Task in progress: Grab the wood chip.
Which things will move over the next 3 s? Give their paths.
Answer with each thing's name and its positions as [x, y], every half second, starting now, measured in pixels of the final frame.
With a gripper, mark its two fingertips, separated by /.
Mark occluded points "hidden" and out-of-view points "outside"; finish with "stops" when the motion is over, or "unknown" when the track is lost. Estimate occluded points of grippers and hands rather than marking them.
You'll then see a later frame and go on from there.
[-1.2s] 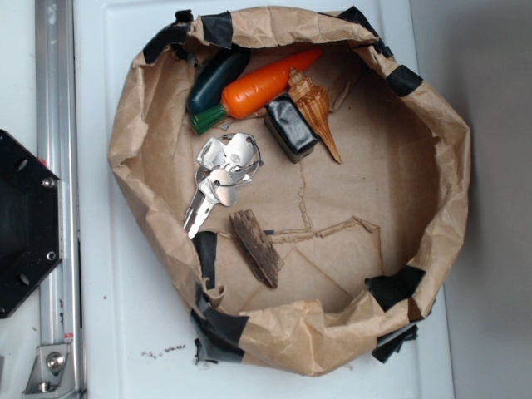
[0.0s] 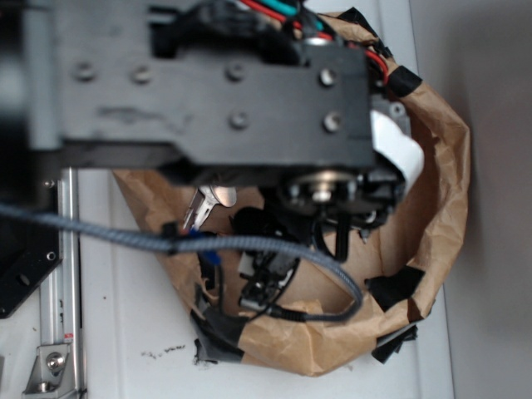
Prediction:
black robot gripper: [270, 231]/[301, 137] [240, 217]/[282, 137] [233, 246]/[273, 181] [249, 242]/[278, 190] [272, 218]/[288, 174] [281, 207]/[293, 169] [274, 204]/[288, 165]

